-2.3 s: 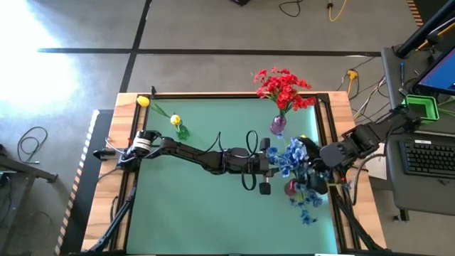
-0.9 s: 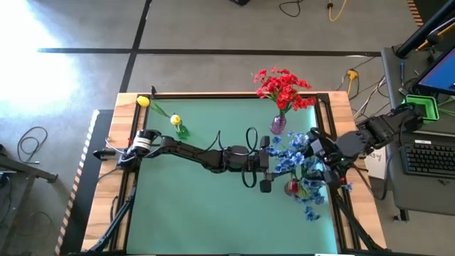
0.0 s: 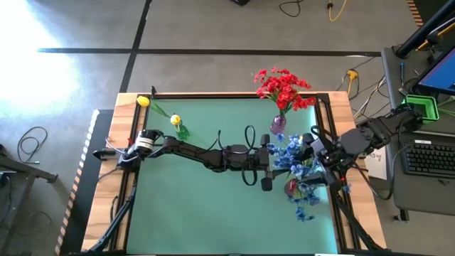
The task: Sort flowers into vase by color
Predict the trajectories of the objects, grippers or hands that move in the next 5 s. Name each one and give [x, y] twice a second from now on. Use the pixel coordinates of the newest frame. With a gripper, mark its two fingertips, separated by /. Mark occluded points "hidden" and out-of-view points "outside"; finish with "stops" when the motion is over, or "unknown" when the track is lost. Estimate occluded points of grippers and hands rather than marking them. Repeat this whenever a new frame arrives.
blue flower bunch: [301, 176] [302, 177] [303, 177] [303, 177] [304, 178] [304, 178] [306, 177] [308, 176] stops
robot's left gripper: [292, 154]/[293, 168] [291, 154]/[293, 168] [291, 153]/[293, 169] [296, 153]/[297, 170] [301, 158]/[302, 168] [301, 163]/[301, 163] [301, 163]/[301, 163] [301, 167]/[301, 169] [305, 164]/[304, 177] [306, 159]/[305, 171] [308, 162]/[308, 165]
robot's right gripper: [300, 182]/[292, 166] [298, 184]/[291, 168] [295, 182]/[289, 167] [295, 183]/[289, 167] [295, 183]/[289, 166] [295, 183]/[290, 168] [296, 178]/[292, 164] [296, 178]/[291, 163] [295, 177]/[290, 161] [292, 178]/[286, 162] [291, 179]/[286, 163]

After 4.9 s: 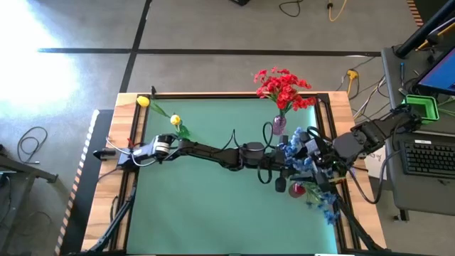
robot's left gripper: [309, 161]/[309, 167] [308, 164]/[308, 164] [309, 171]/[308, 176] [310, 162]/[309, 175] [310, 167]/[309, 169] [309, 168]/[309, 168] [308, 169]/[308, 169] [308, 170]/[308, 170] [308, 169]/[308, 170] [308, 169]/[305, 181] [306, 163]/[305, 178]
robot's right gripper: [291, 179]/[286, 163] [290, 173]/[287, 160] [291, 174]/[287, 159] [290, 175]/[285, 159] [290, 175]/[285, 159] [293, 178]/[288, 163] [295, 177]/[288, 159] [288, 163]/[285, 148] stops

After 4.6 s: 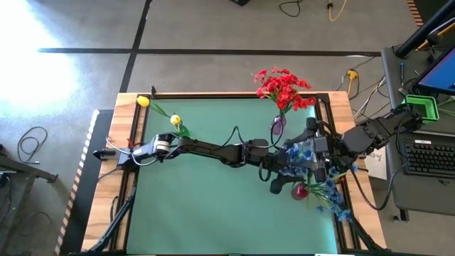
blue flower bunch: [314, 178] [315, 178] [317, 179] [318, 180] [319, 181] [320, 181] [322, 180] [324, 178] [326, 175] stops
robot's left gripper: [308, 166]/[306, 179] [306, 163]/[305, 178] [314, 170]/[311, 184] [316, 175]/[313, 185] [313, 180]/[313, 181] [313, 181]/[313, 181] [312, 181]/[312, 181] [312, 181]/[312, 182] stops
robot's right gripper: [287, 162]/[285, 145] [287, 163]/[285, 145] [287, 163]/[284, 146] [287, 163]/[284, 146] [287, 162]/[284, 146] [283, 162]/[282, 147] [289, 168]/[286, 152] [289, 167]/[289, 155] [289, 166]/[293, 158] [299, 159]/[309, 155] [305, 153]/[317, 151]

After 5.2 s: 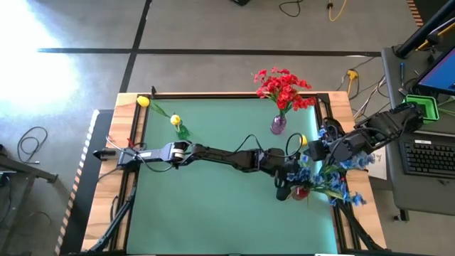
blue flower bunch: [326, 173] [327, 173] [327, 171] [325, 170] [324, 169] [323, 166] [322, 166] stops
robot's left gripper: [309, 186]/[309, 187] [309, 187]/[309, 187] [309, 187]/[309, 187] [309, 187]/[309, 187] [309, 187]/[309, 187] [309, 187]/[309, 187] [309, 187]/[309, 187] [309, 187]/[309, 187] [310, 184]/[309, 189] [310, 185]/[307, 195] [308, 185]/[304, 198]
robot's right gripper: [305, 153]/[317, 151] [305, 147]/[319, 144] [304, 134]/[318, 131] [305, 119]/[320, 112] [307, 106]/[324, 96] [307, 109]/[323, 98] [309, 127]/[321, 117] [310, 138]/[321, 130] [313, 130]/[323, 121] stops

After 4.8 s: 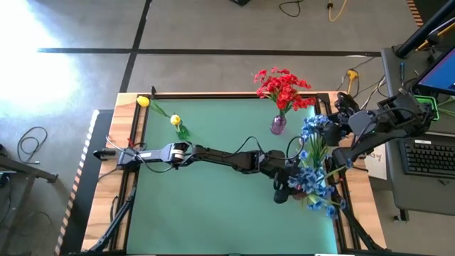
blue flower bunch: [318, 166] [322, 161] [322, 160] [322, 158] [322, 159] [323, 161] [323, 162] [323, 160] stops
robot's left gripper: [310, 185]/[306, 197] [306, 185]/[302, 198] [306, 184]/[301, 199] [305, 181]/[300, 197] [303, 181]/[299, 196] [301, 180]/[297, 195] [298, 180]/[295, 195] [292, 172]/[289, 188] [292, 172]/[289, 188] [301, 172]/[297, 188] [299, 175]/[294, 191]
robot's right gripper: [312, 129]/[323, 119] [312, 129]/[323, 119] [312, 128]/[323, 119] [312, 128]/[322, 119] [312, 128]/[322, 118] [310, 128]/[321, 118] [310, 128]/[321, 118] [310, 127]/[321, 117] [308, 126]/[318, 115] [306, 124]/[314, 111] [309, 131]/[316, 119]

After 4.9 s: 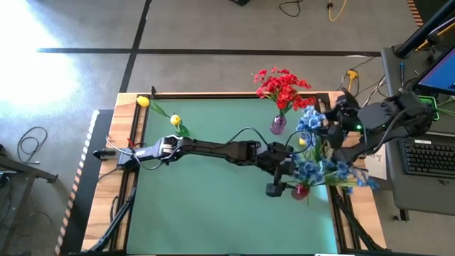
blue flower bunch: [324, 157] [324, 156] [325, 154] [326, 152] [330, 149] [321, 152] [304, 161] [286, 169] [280, 167] [276, 167] [271, 168]
robot's left gripper: [299, 172]/[295, 188] [296, 176]/[291, 192] [296, 177]/[291, 193] [296, 174]/[291, 190] [294, 173]/[289, 189] [293, 171]/[288, 188] [278, 163]/[273, 179] [251, 159]/[248, 175] [229, 142]/[228, 158] [225, 134]/[225, 152] [224, 133]/[224, 151]
robot's right gripper: [309, 130]/[315, 118] [307, 134]/[313, 123] [308, 126]/[313, 115] [309, 116]/[313, 103] [316, 107]/[317, 93] [310, 111]/[311, 95] [296, 120]/[297, 101] [271, 137]/[274, 115] [272, 139]/[275, 117] [266, 146]/[269, 123] [257, 143]/[263, 123]

